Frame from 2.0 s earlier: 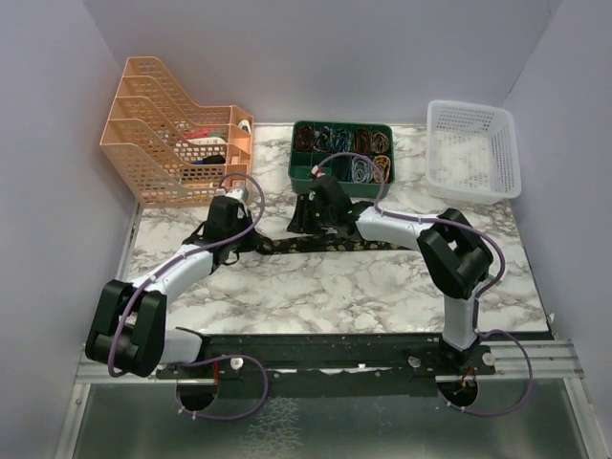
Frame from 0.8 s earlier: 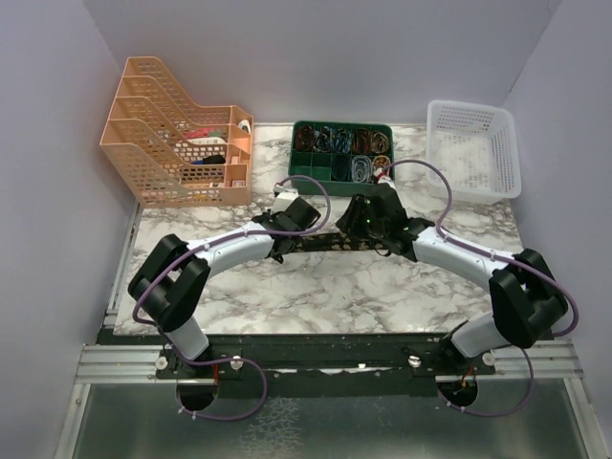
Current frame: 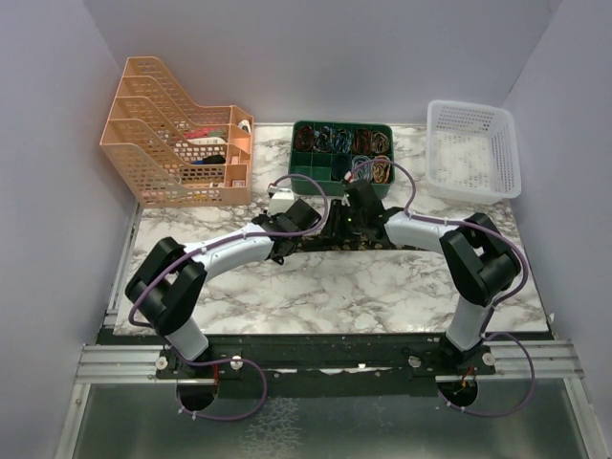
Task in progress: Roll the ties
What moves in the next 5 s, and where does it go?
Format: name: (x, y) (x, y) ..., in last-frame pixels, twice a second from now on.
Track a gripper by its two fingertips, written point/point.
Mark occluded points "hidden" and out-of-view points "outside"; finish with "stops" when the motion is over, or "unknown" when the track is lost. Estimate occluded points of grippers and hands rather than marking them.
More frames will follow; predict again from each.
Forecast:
dark floral tie: (356, 244) (362, 244) (366, 243) (369, 242) (373, 242) (370, 245) (367, 249) (370, 250) (371, 250) (369, 250) (363, 250)
robot's left gripper: (268, 240)/(270, 240) (275, 239)/(278, 239) (282, 240)/(285, 240) (282, 240)/(285, 240) (281, 239)/(284, 240) (280, 239)/(283, 240) (280, 239)/(283, 240) (285, 241)/(289, 242) (291, 245)/(296, 248) (293, 244)/(306, 249) (282, 231)/(301, 235)
robot's right gripper: (322, 233)/(331, 234) (322, 237)/(330, 238) (322, 237)/(330, 238) (327, 242)/(336, 243) (316, 223)/(324, 224) (311, 237)/(318, 237) (315, 239)/(322, 240) (328, 227)/(336, 229) (337, 224)/(345, 226) (338, 222)/(346, 224) (330, 222)/(338, 224)

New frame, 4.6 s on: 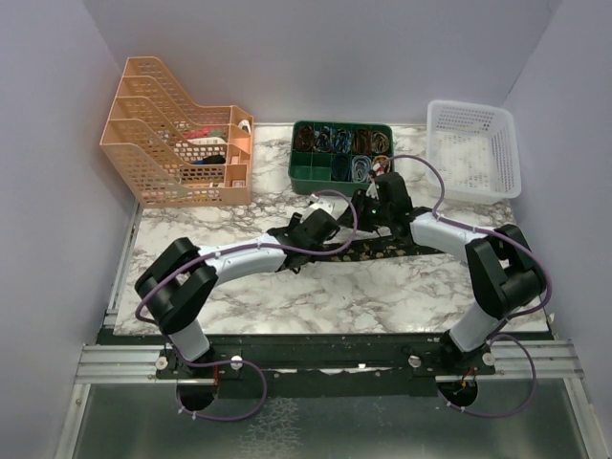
dark floral tie: (369, 250) (361, 250) (344, 250) stops
robot's left gripper: (294, 242)/(308, 248) (273, 230)/(293, 232) (250, 246)/(271, 240) (258, 243)/(277, 237) (264, 244)/(283, 238) (270, 243)/(288, 239) (238, 228)/(261, 216) (210, 237)/(234, 222) (209, 238)/(234, 224) (208, 243)/(233, 228) (211, 247)/(235, 232)
robot's right gripper: (337, 222)/(346, 224) (326, 223)/(333, 224) (297, 236)/(305, 237) (298, 243)/(306, 244) (301, 248)/(308, 248) (300, 249)/(311, 249) (291, 244)/(307, 225) (279, 262)/(285, 233) (280, 259)/(282, 243) (263, 274)/(263, 262) (260, 278)/(261, 248)

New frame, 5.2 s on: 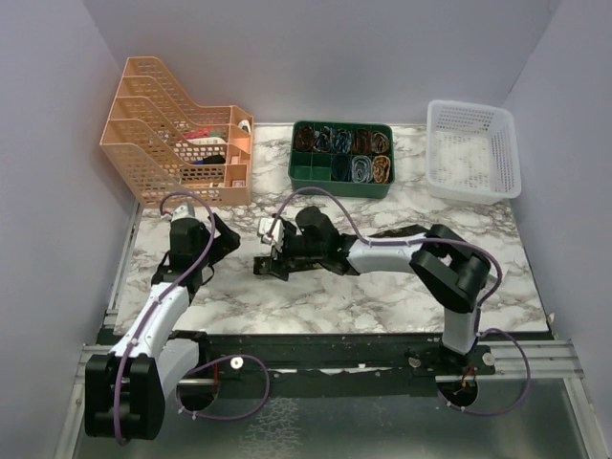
robot's left gripper: (214, 250)/(238, 235) (220, 258)/(242, 243) (227, 258)/(247, 246) (233, 265)/(251, 255) (242, 264)/(259, 257) (243, 261)/(260, 254) (244, 262)/(260, 256) (248, 260)/(264, 256) (254, 260)/(269, 257) (259, 262)/(270, 259) (261, 261)/(271, 257)
robot's right gripper: (260, 271)/(265, 239) (268, 257)/(287, 247) (273, 265)/(288, 263) (277, 261)/(288, 260) (277, 262)/(290, 261) (273, 257)/(285, 255) (274, 258)/(285, 256) stops

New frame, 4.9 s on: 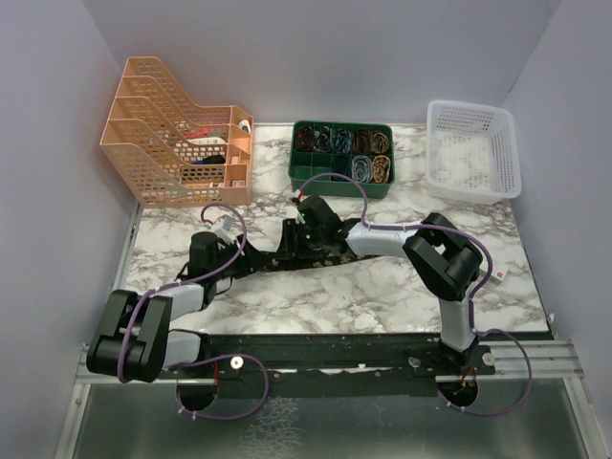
dark floral tie: (335, 253) (335, 253) (336, 252) (347, 249) (353, 249) (371, 254) (387, 254) (394, 254) (396, 254) (392, 253) (388, 253)
robot's left gripper: (260, 261)/(271, 258) (267, 259)/(271, 258) (271, 254)/(275, 253) (269, 246)/(273, 245) (274, 244)/(279, 245) (288, 244)/(292, 245) (302, 245)/(309, 247) (310, 244)/(322, 249) (319, 248)/(331, 254) (325, 245)/(341, 253) (313, 235)/(336, 242)
robot's right gripper: (278, 255)/(289, 254) (278, 255)/(289, 254) (281, 252)/(297, 249) (311, 233)/(328, 231) (316, 242)/(333, 239) (322, 237)/(338, 239) (324, 236)/(338, 239) (329, 233)/(345, 238) (345, 225)/(362, 230) (349, 226)/(368, 230) (345, 226)/(364, 227)

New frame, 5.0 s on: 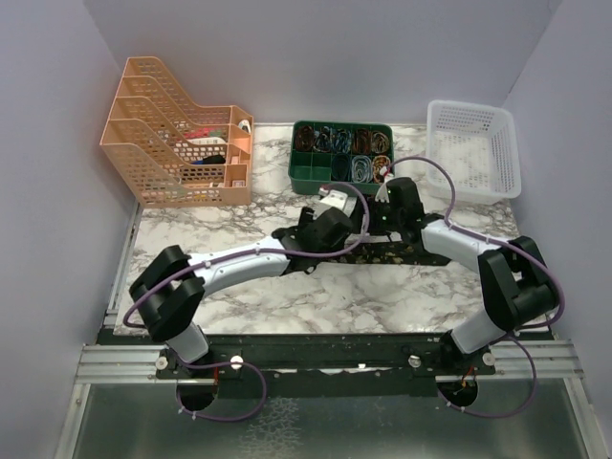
dark floral tie: (387, 253) (374, 252) (369, 253) (361, 253) (354, 253) stops
robot's left gripper: (310, 235)/(333, 242) (269, 243)/(293, 241) (267, 242)/(291, 239) (262, 246)/(285, 242) (260, 249)/(282, 245) (258, 249)/(279, 244) (264, 252)/(284, 249) (267, 252)/(285, 250) (274, 251)/(290, 248) stops
robot's right gripper: (344, 226)/(363, 227) (332, 239)/(344, 243) (327, 242)/(335, 245) (319, 247)/(326, 249) (302, 248)/(309, 250) (301, 242)/(311, 242) (303, 248)/(313, 248) stops

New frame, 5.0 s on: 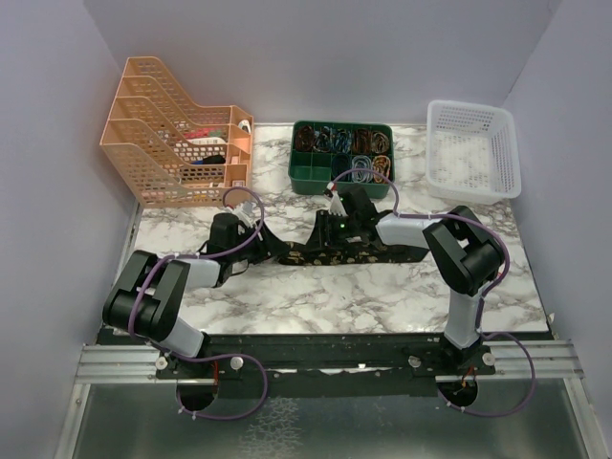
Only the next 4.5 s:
dark floral tie: (354, 253) (354, 253) (354, 253) (352, 252) (351, 251) (356, 251) (363, 250) (373, 250) (381, 250) (386, 251)
robot's left gripper: (279, 250)/(289, 246) (282, 255)/(291, 250) (286, 252)/(289, 251) (284, 248)/(288, 247) (284, 245)/(288, 245) (288, 244)/(293, 244) (298, 242)/(303, 243) (317, 240)/(322, 241) (318, 239)/(323, 240) (322, 235)/(327, 236)
robot's right gripper: (305, 249)/(313, 250) (305, 249)/(313, 250) (305, 249)/(313, 250) (304, 246)/(315, 247) (315, 232)/(328, 232) (335, 239)/(347, 240) (364, 235)/(373, 239) (372, 238)/(383, 242) stops

